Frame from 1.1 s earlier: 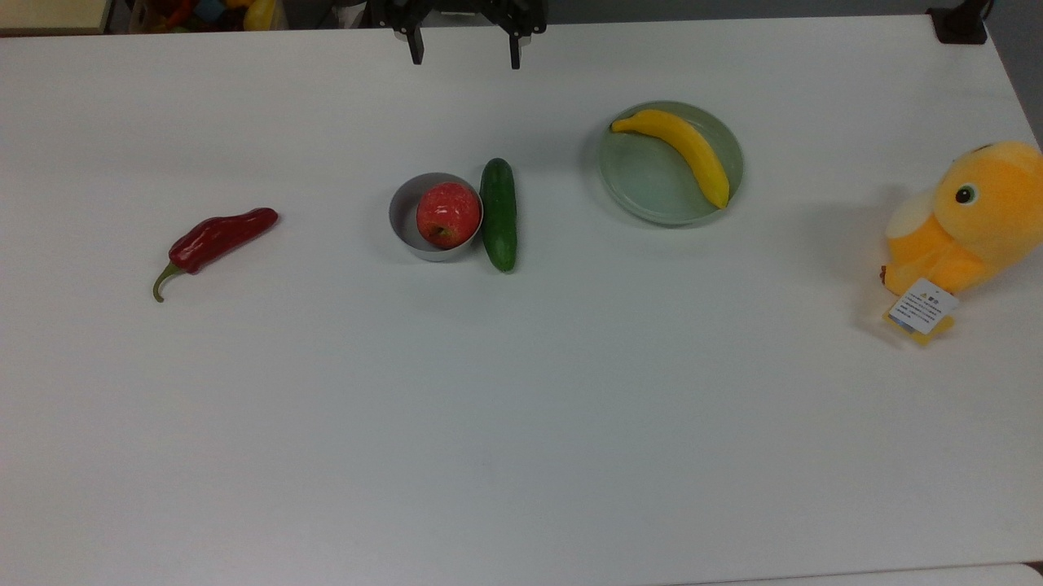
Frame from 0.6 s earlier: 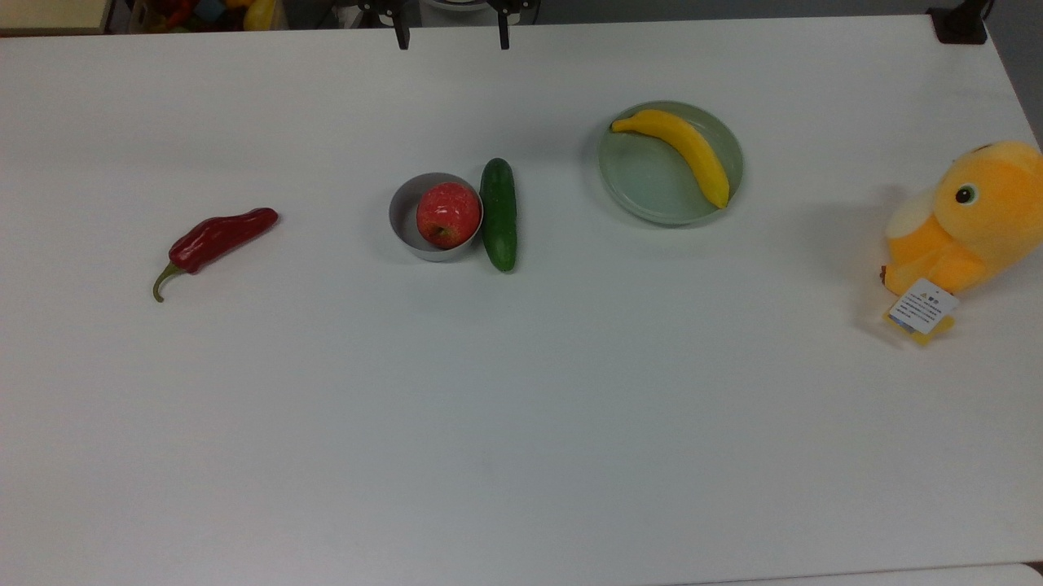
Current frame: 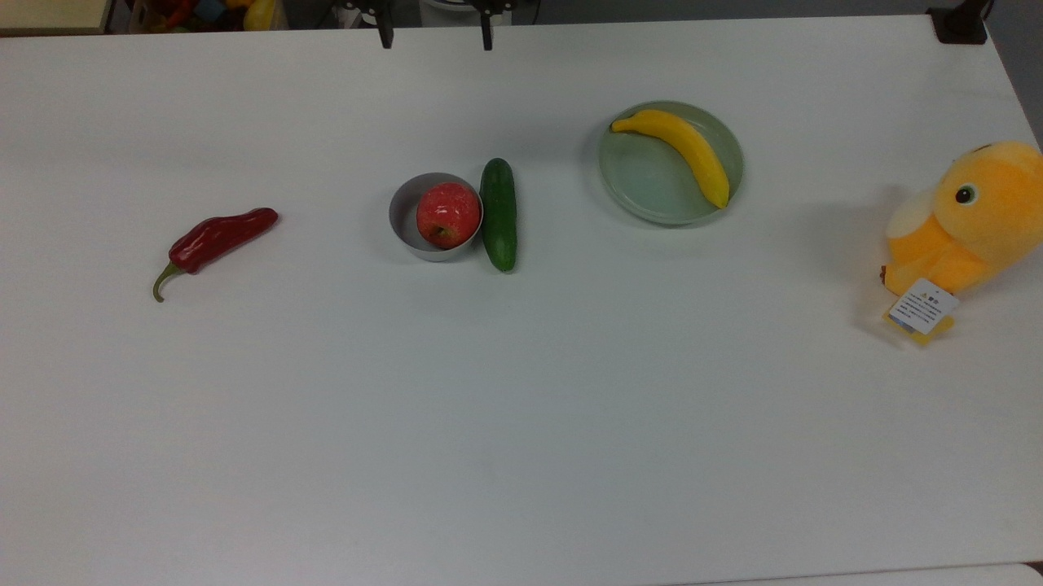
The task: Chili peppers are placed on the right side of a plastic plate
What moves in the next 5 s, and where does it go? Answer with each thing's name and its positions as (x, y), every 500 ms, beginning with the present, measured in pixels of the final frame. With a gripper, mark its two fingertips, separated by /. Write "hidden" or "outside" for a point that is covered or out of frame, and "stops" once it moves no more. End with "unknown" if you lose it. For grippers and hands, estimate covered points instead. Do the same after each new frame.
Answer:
red chili pepper: (217, 243) (217, 243) (217, 243) (217, 243) (217, 243) (217, 243) (213, 240) (200, 233) (239, 237) (336, 234) (477, 195)
black two-finger gripper: (388, 46)/(487, 49) (296, 51)/(394, 65) (212, 91)/(288, 125) (187, 139)/(233, 188) (194, 171)/(227, 215) (207, 201)/(234, 241) (211, 215)/(236, 252) (205, 221)/(221, 242) (241, 225)/(261, 246) (330, 222)/(359, 240) (463, 182)/(499, 192)

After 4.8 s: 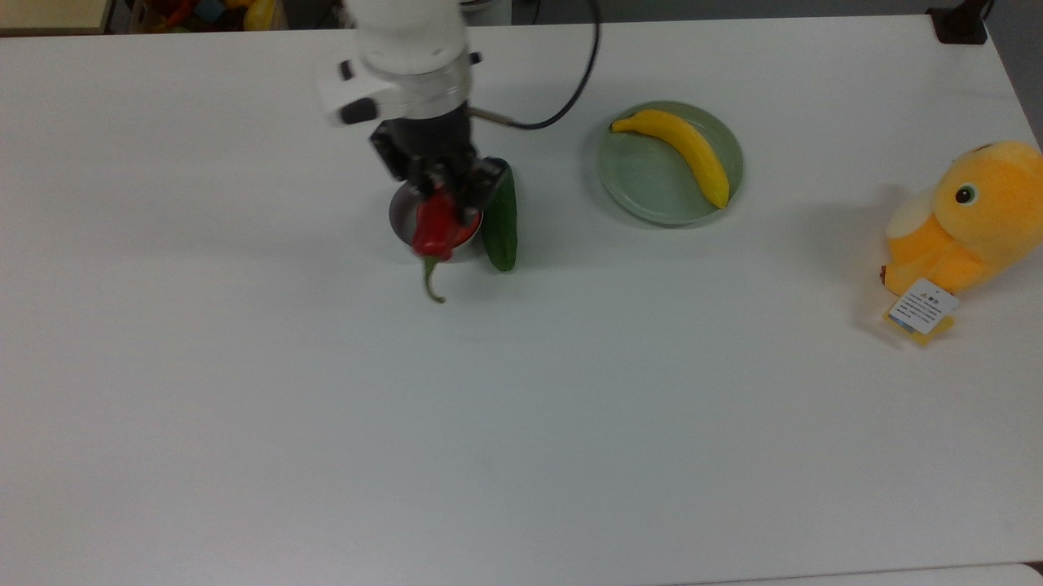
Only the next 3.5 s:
red chili pepper: (440, 218) (537, 157) (553, 147) (554, 152) stops
black two-finger gripper: (425, 205)/(463, 216) (523, 145)/(557, 152) (540, 136)/(571, 141) (537, 139)/(578, 142) (529, 137)/(589, 145) (526, 131)/(603, 144) (502, 119)/(593, 131) (464, 99)/(564, 103)

